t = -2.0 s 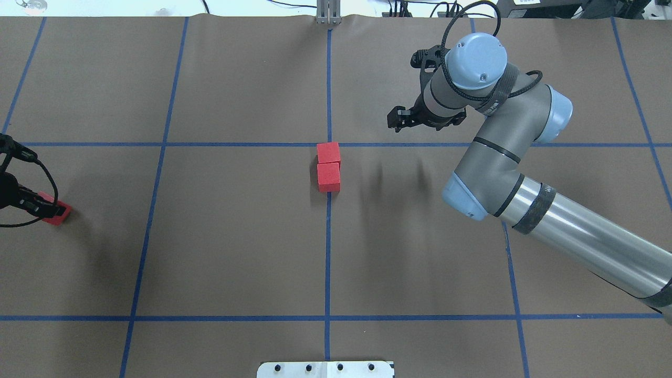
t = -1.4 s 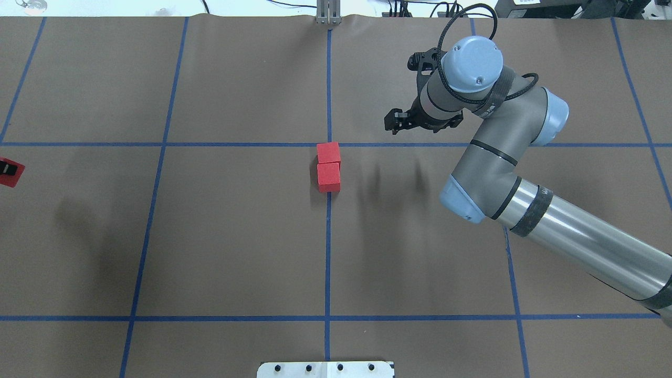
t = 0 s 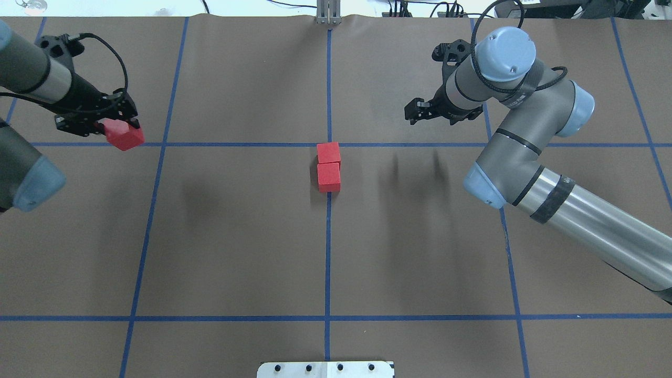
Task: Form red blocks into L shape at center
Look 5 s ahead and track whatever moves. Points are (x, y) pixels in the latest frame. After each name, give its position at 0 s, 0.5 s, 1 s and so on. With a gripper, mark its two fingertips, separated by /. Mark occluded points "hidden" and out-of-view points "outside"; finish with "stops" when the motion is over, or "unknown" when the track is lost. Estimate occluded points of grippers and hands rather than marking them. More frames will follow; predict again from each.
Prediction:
red block: (124, 133) (206, 150) (251, 151) (267, 143) (272, 139) (280, 138) (289, 137) (294, 150) stops
robot's left gripper: (114, 133)/(136, 125) (195, 153)/(213, 140) (239, 155)/(256, 140) (255, 147)/(272, 132) (258, 143)/(275, 128) (277, 142)/(287, 124) (282, 146)/(286, 127) (287, 159)/(290, 139) stops
robot's right gripper: (412, 121)/(448, 121) (444, 107)/(482, 109) (459, 104)/(497, 105) (460, 103)/(498, 104) (460, 103)/(499, 105) (461, 105)/(500, 106) stops

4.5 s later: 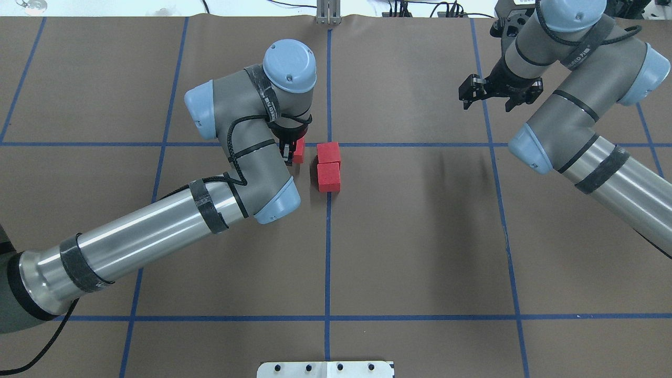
red block: (293, 150) (294, 153) (296, 155) (301, 158) stops
robot's left gripper: (287, 159)/(290, 139) (287, 163)/(289, 143) (291, 164)/(291, 145) (295, 171)/(295, 151) (300, 172)/(300, 152) (300, 172)/(300, 152) (300, 171)/(299, 151) (301, 171)/(300, 151) (302, 171)/(301, 151) (302, 171)/(302, 150) (303, 176)/(302, 141)

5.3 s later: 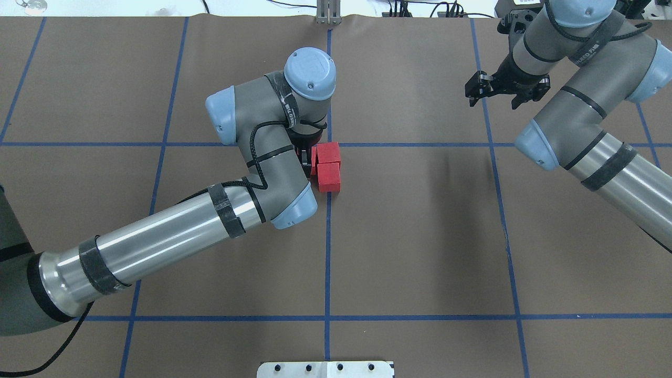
robot's left gripper: (301, 171)/(300, 137) (288, 160)/(288, 124) (216, 169)/(237, 134) (130, 135)/(170, 112) (29, 106)/(80, 96) outside outside outside outside outside outside
robot's right gripper: (472, 103)/(511, 105) (472, 101)/(511, 103) (479, 99)/(518, 101) (531, 86)/(571, 86) (614, 69)/(655, 74) outside outside outside outside outside outside

